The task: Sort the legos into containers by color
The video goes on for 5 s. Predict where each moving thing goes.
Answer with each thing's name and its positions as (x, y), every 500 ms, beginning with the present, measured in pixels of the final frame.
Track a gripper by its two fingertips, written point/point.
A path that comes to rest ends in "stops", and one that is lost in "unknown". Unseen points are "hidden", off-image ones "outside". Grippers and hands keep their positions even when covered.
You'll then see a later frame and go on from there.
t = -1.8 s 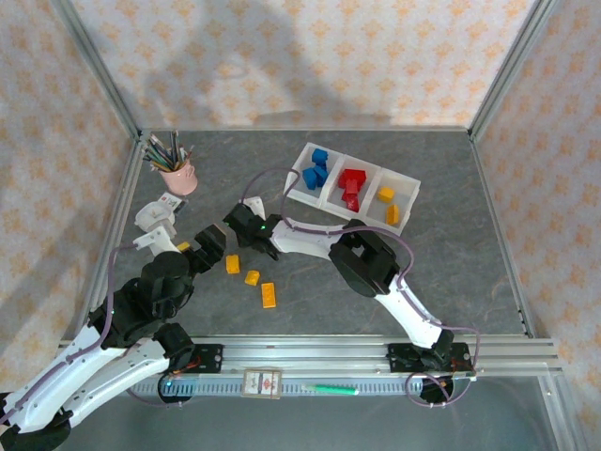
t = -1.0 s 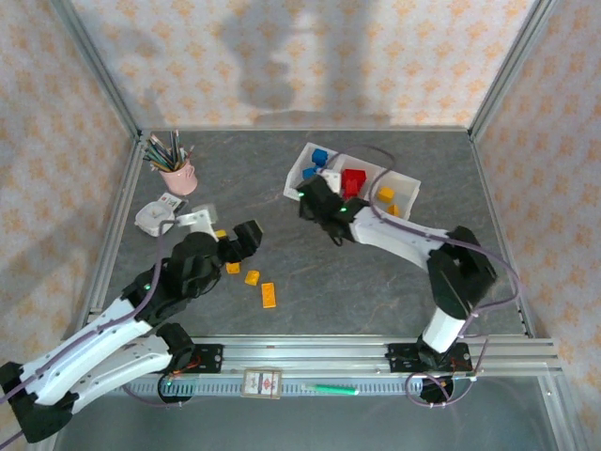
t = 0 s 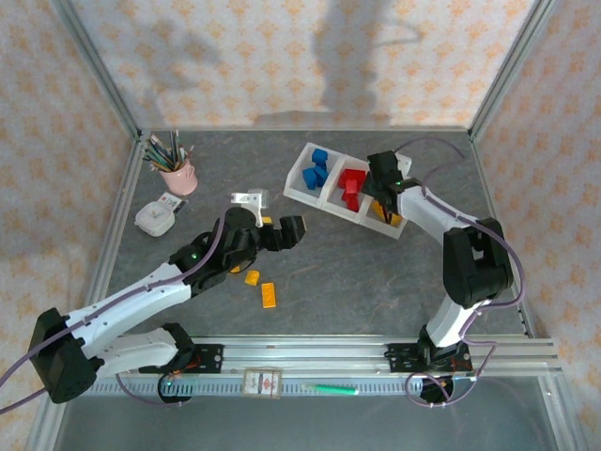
robot's left gripper: (271, 219)/(301, 219) (255, 218)/(285, 216) (220, 233)/(251, 225) (193, 245)/(222, 231) (188, 245)/(217, 230) (189, 245)/(217, 230) (189, 245)/(219, 230) (208, 239)/(239, 227) (249, 230)/(280, 226) (262, 223)/(292, 221) (255, 218)/(285, 215)
robot's right gripper: (374, 184)/(399, 193) (328, 192)/(357, 196) (267, 245)/(296, 239) (231, 261)/(256, 253) (224, 262)/(245, 255) (234, 258)/(246, 253) (240, 256)/(248, 253) (281, 222)/(290, 221) (374, 192)/(383, 195) (389, 193)/(403, 199) (359, 186)/(376, 190)

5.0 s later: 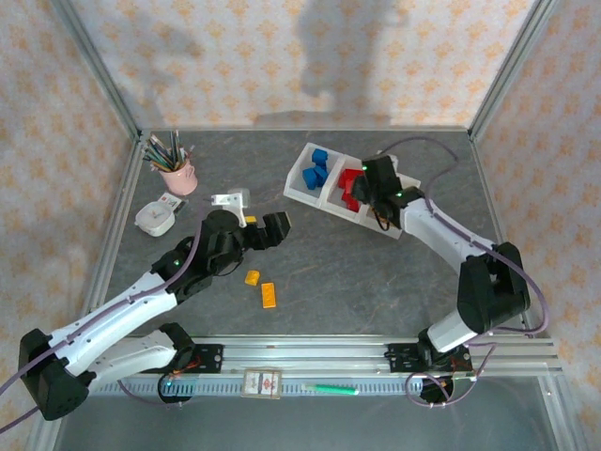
small yellow lego brick: (252, 278) (252, 278) (252, 278) (252, 278) hidden hidden hidden hidden (386, 210) stops
robot's left gripper: (255, 218)/(285, 215) (225, 229)/(255, 221) (203, 241)/(232, 229) (200, 243)/(229, 230) (200, 243)/(229, 230) (215, 237)/(246, 227) (248, 224)/(278, 219) (250, 219)/(280, 213) (229, 222)/(258, 215) (195, 244)/(223, 230) (188, 250)/(215, 234)
robot's right gripper: (360, 186)/(377, 190) (287, 233)/(309, 226) (251, 284)/(271, 265) (244, 283)/(258, 268) (248, 277)/(255, 270) (273, 242)/(282, 238) (375, 192)/(384, 194) (384, 182)/(401, 187) (317, 214)/(340, 213) (260, 280)/(289, 269) (254, 294)/(277, 285)

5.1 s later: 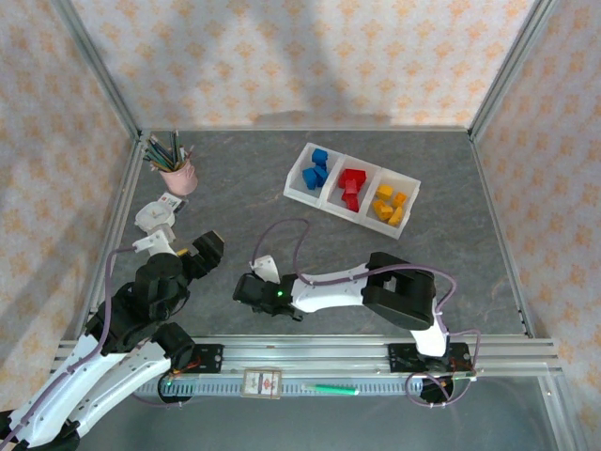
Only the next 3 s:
robot's left gripper: (188, 250)/(215, 234) (190, 251)/(218, 236) (214, 237)/(243, 225) (239, 219)/(268, 210) (179, 204)/(211, 188) (159, 225)/(192, 214) (165, 214)/(198, 205)
robot's right gripper: (258, 294)/(278, 286) (268, 289)/(278, 285) (327, 213)/(338, 214) (390, 180)/(405, 186) (428, 187)/(458, 206) (418, 204)/(449, 217) (409, 204)/(441, 213)

